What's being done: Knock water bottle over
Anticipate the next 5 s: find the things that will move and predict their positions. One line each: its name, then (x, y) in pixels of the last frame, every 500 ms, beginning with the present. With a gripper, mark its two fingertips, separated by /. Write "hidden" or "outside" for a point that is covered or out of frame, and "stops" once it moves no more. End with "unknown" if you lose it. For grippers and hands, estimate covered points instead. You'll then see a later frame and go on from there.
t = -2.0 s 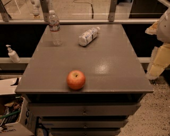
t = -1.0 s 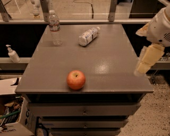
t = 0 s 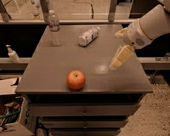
robot gripper: (112, 68)/(116, 34) (110, 67)/(114, 34) (100, 62)/(107, 32) (88, 56)/(100, 27) (79, 49)/(93, 23) (74, 46)/(89, 23) (70, 44)/(86, 24) (65, 43)/(82, 24) (57, 42)/(75, 23) (50, 41)/(68, 23) (45, 41)/(63, 23)

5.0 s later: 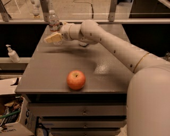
clear water bottle with red-edged label: (55, 29) (55, 28) (59, 27) (65, 25) (72, 25) (77, 26) (82, 29) (87, 34) (86, 35) (87, 37) (93, 37)
robot gripper: (45, 41)/(63, 23) (46, 35)/(56, 25) (50, 32)/(57, 25) (56, 29)/(63, 24) (63, 30)/(70, 24) (70, 34)/(74, 26) (77, 40)/(79, 31) (83, 45)/(83, 36) (82, 46)/(82, 37) (87, 48)/(85, 39) (96, 47)/(94, 38)

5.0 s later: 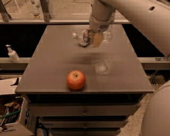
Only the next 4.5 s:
clear water bottle with red-edged label: (93, 37) (99, 38) (102, 41) (103, 43) (104, 46) (103, 48) (103, 49) (103, 50) (103, 52) (103, 52)
robot gripper: (96, 47)/(94, 38) (102, 48)/(100, 40) (104, 51)/(103, 42) (105, 53)/(103, 45) (106, 56)/(104, 47) (105, 57)/(103, 49) (105, 58)/(103, 50) (105, 59)/(102, 48) (107, 62)/(99, 42) (109, 60)/(98, 37)

